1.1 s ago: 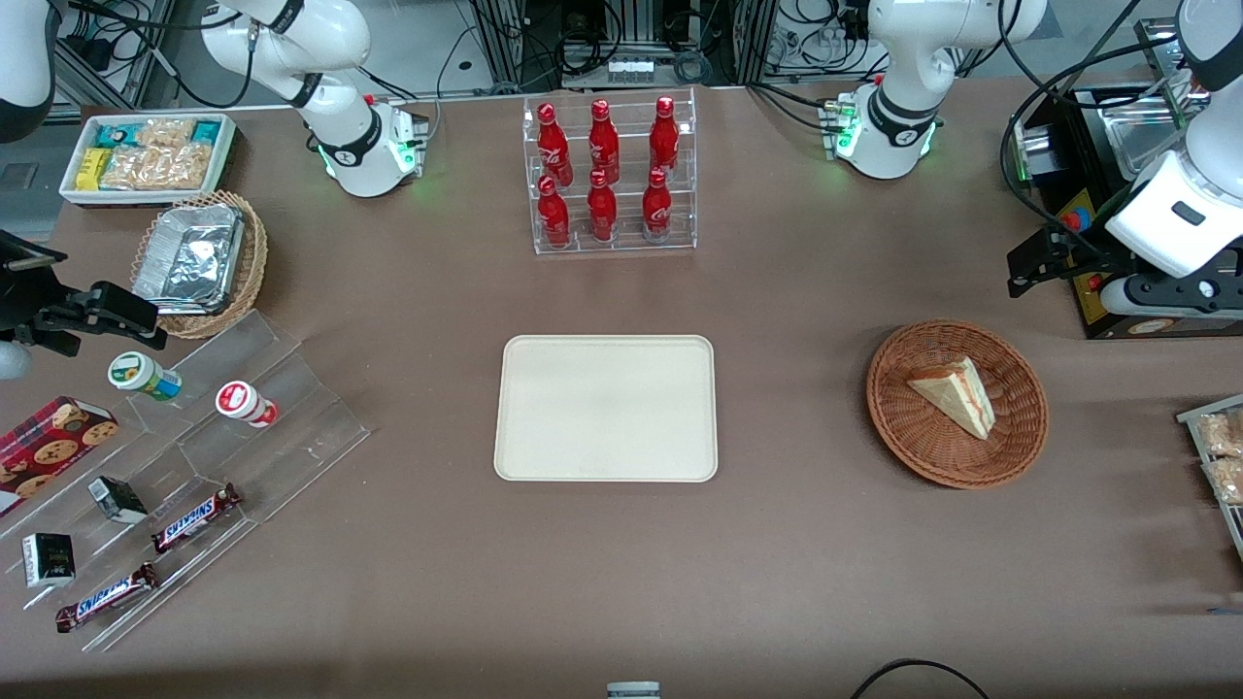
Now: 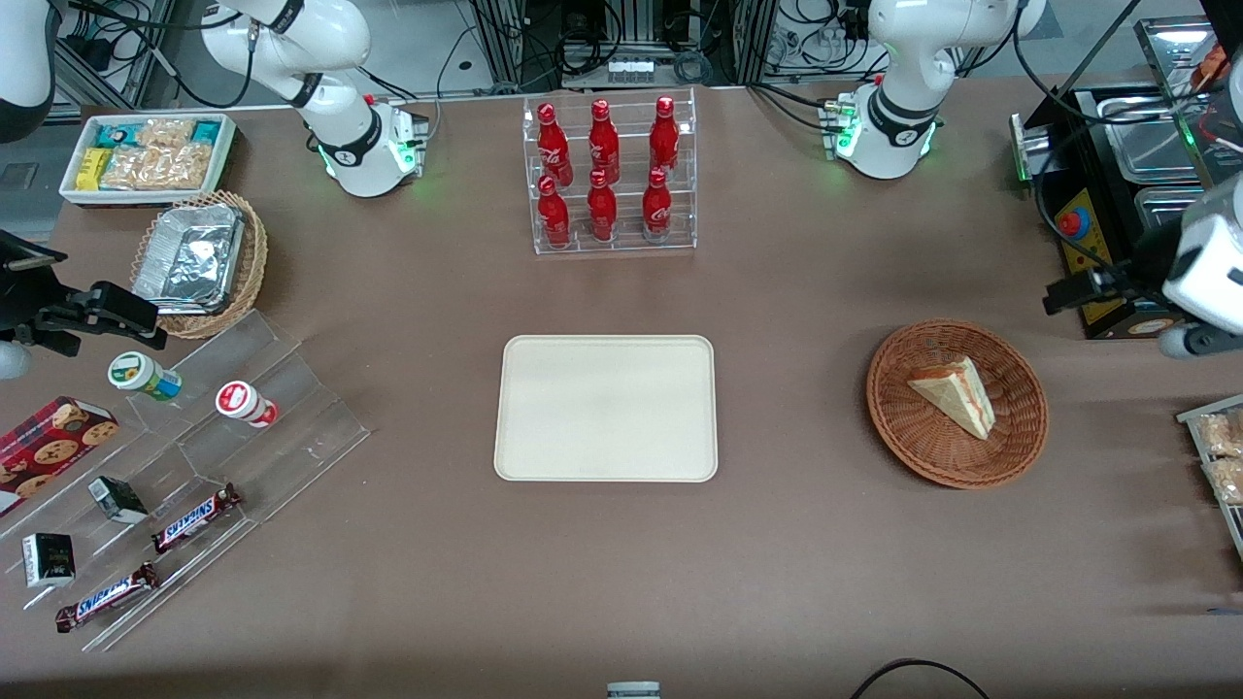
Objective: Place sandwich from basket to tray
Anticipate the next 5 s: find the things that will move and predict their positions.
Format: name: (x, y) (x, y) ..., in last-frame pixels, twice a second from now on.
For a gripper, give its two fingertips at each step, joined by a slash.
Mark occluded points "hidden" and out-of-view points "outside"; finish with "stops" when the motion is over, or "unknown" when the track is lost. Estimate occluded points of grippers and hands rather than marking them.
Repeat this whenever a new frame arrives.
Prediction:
gripper: (1049, 307)/(1121, 293) (1041, 352)/(1100, 326) (996, 388)/(1037, 352) (966, 410)/(993, 369) (953, 411)/(979, 371) (949, 399)/(962, 379) (954, 398)/(964, 387) (875, 403)/(887, 396) (764, 395)/(778, 392) (698, 400)/(713, 400) (673, 400)/(689, 401)

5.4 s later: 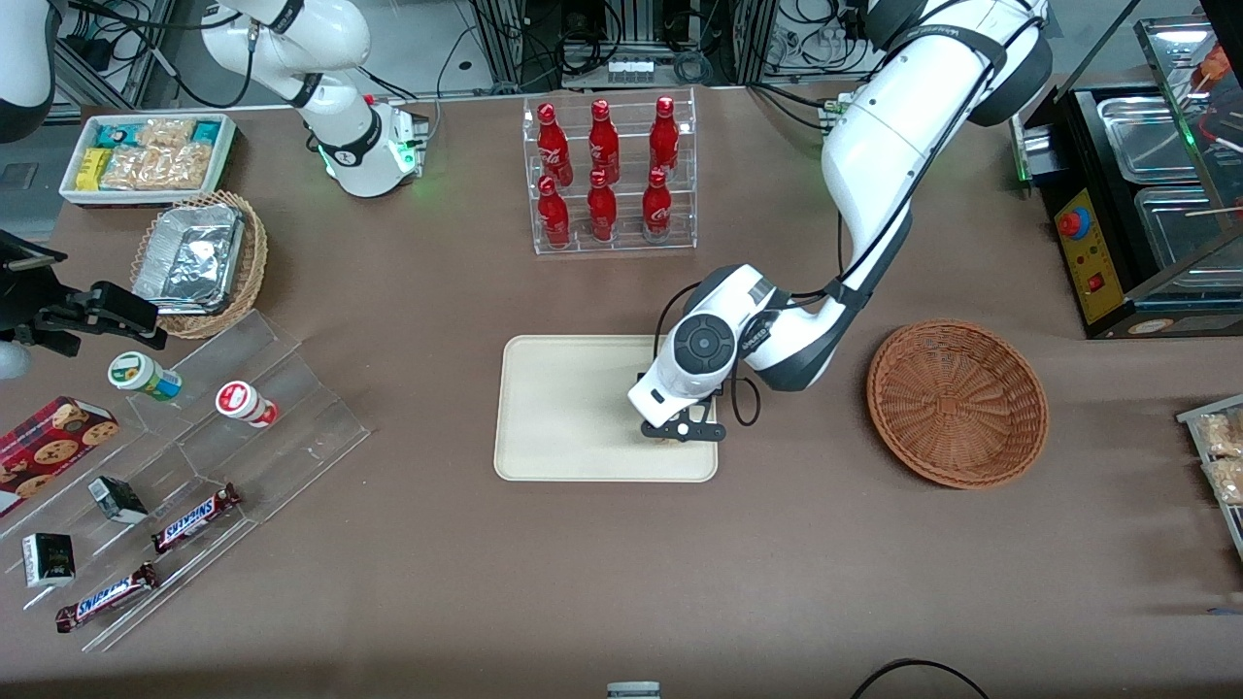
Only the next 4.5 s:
gripper: (664, 396)/(681, 396) (666, 404)/(685, 404) (660, 411)/(701, 411) (694, 428)/(752, 418) (837, 414)/(903, 398) (958, 363)/(1032, 349) (1035, 285)/(1114, 274) (1046, 251)/(1129, 241) stops

